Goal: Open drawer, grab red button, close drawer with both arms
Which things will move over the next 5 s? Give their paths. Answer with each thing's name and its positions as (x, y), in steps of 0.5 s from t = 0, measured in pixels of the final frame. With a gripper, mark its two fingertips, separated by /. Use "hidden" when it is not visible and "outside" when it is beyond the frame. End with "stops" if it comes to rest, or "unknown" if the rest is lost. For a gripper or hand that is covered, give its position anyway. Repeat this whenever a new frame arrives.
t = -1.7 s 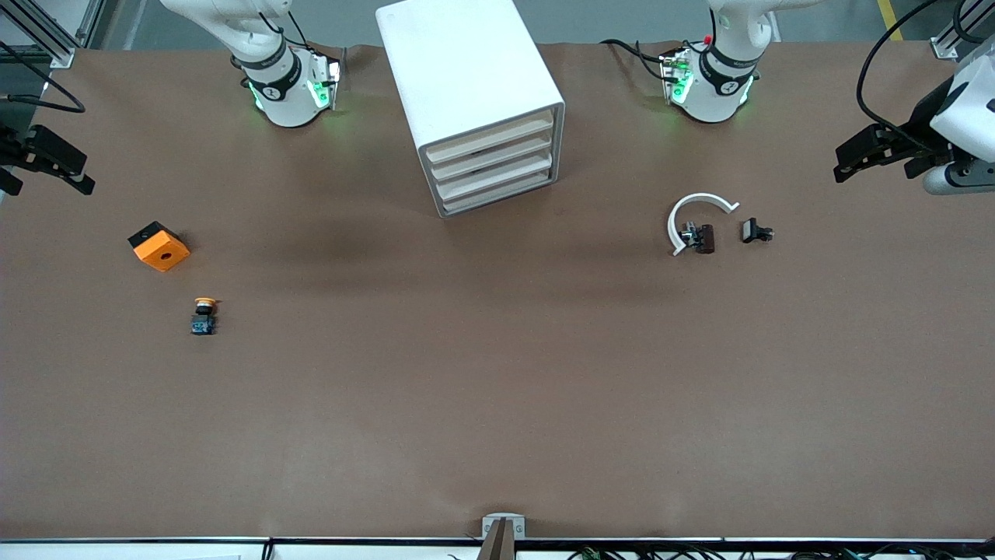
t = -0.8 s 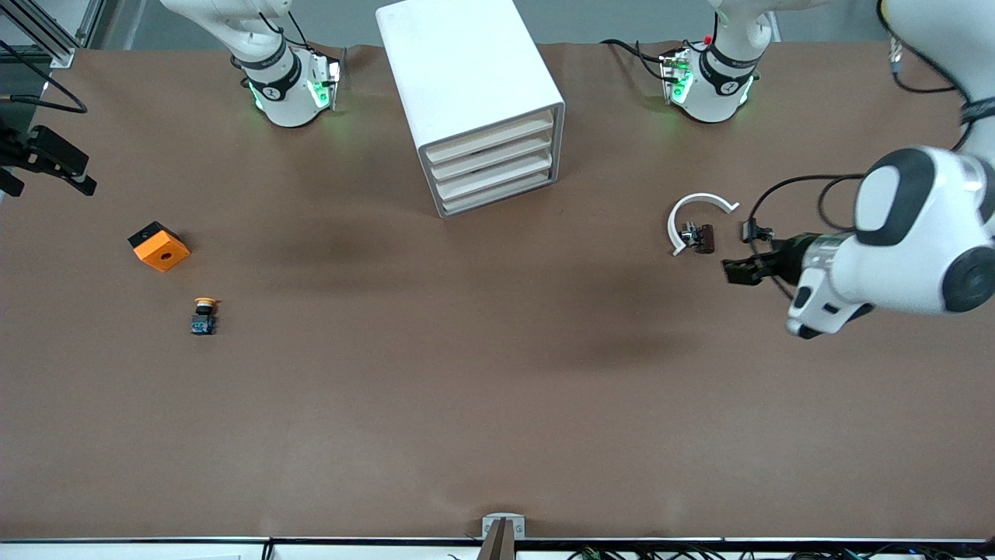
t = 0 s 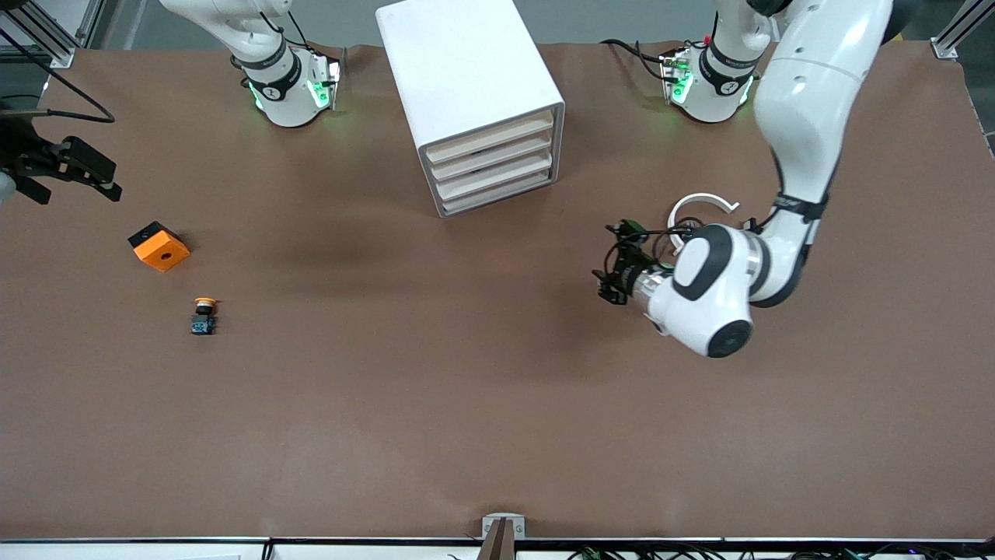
white cabinet drawer: (476, 118) (476, 118) (476, 118) (476, 119) (481, 134) (495, 164) (497, 170) stops
red push button: hidden hidden hidden hidden hidden (509, 187) (511, 193) (514, 198) (515, 199) (501, 201) (464, 206)
robot's left gripper: (594, 268)/(606, 227) (532, 235)/(532, 201) (501, 187)/(498, 165) (495, 159)/(493, 145) (501, 171)/(500, 166) (520, 209)/(519, 205) (531, 236)/(530, 216) (578, 292)/(579, 254) (624, 303)/(629, 259) (638, 316)/(653, 269) (628, 326)/(655, 286)
robot's right gripper: (53, 199)/(118, 196) (87, 225)/(152, 217) (123, 242)/(186, 234) (170, 231)/(231, 232) (275, 193)/(328, 208) (396, 169)/(442, 192) (469, 181)/(508, 208) (471, 199)/(505, 227) (480, 194)/(513, 222) (490, 198)/(510, 214) (494, 201)/(508, 213)

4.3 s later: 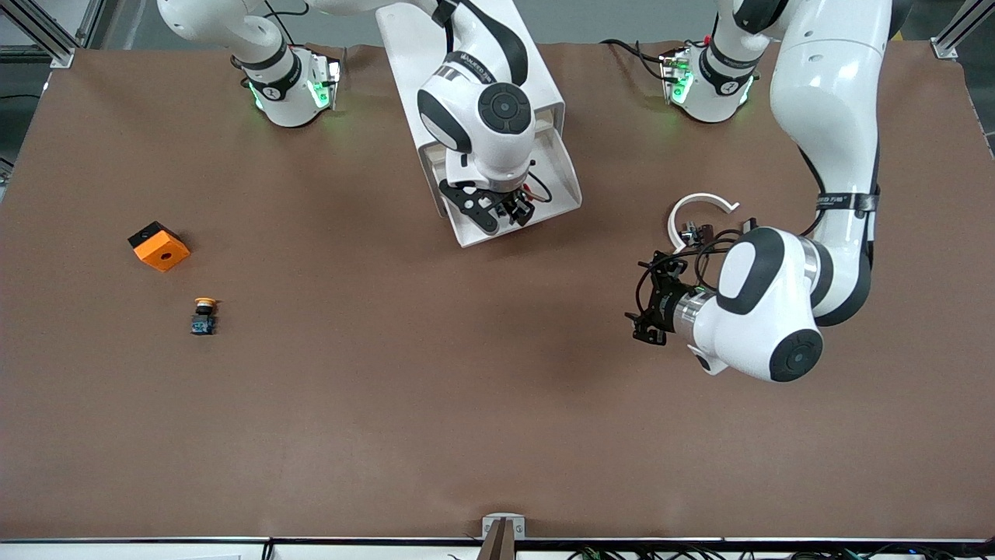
white cabinet drawer: (499, 177) (499, 177) (499, 177) (497, 173) (490, 156) (482, 135) (476, 118) stops
red push button: (515, 199) (478, 204) (440, 209) (387, 226) (290, 272) (223, 311) (224, 329) (230, 336) (238, 328) (246, 320) (246, 320)
robot's left gripper: (629, 312)/(640, 265) (632, 326)/(656, 283) (592, 319)/(625, 284) (535, 291)/(573, 268) (503, 240)/(544, 228) (481, 197)/(521, 189) (473, 177)/(513, 170) (476, 194)/(515, 180) (577, 290)/(618, 267) (693, 309)/(738, 284) (767, 255)/(820, 232)
robot's right gripper: (485, 194)/(513, 218) (493, 201)/(507, 213) (471, 204)/(486, 217) (347, 237)/(369, 245) (224, 291)/(248, 290) (207, 333)/(228, 330) (209, 351)/(229, 347) (218, 354)/(236, 349) (232, 340)/(250, 335) (215, 340)/(250, 331) (190, 326)/(239, 320)

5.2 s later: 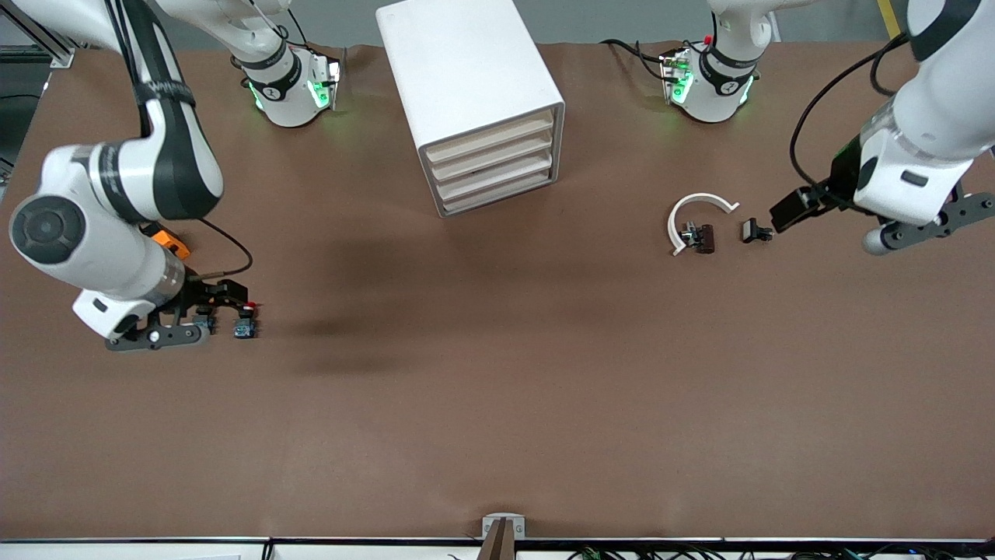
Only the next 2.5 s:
robot's left gripper: (777, 229)/(834, 207) (822, 173)/(886, 163) (803, 152)/(866, 143) (803, 162)/(865, 153) (803, 171)/(864, 162) (810, 184)/(872, 175)
robot's right gripper: (187, 312)/(239, 306) (137, 272)/(196, 268) (80, 232)/(143, 233) (61, 229)/(120, 231) (65, 227)/(125, 229) (77, 224)/(136, 224)

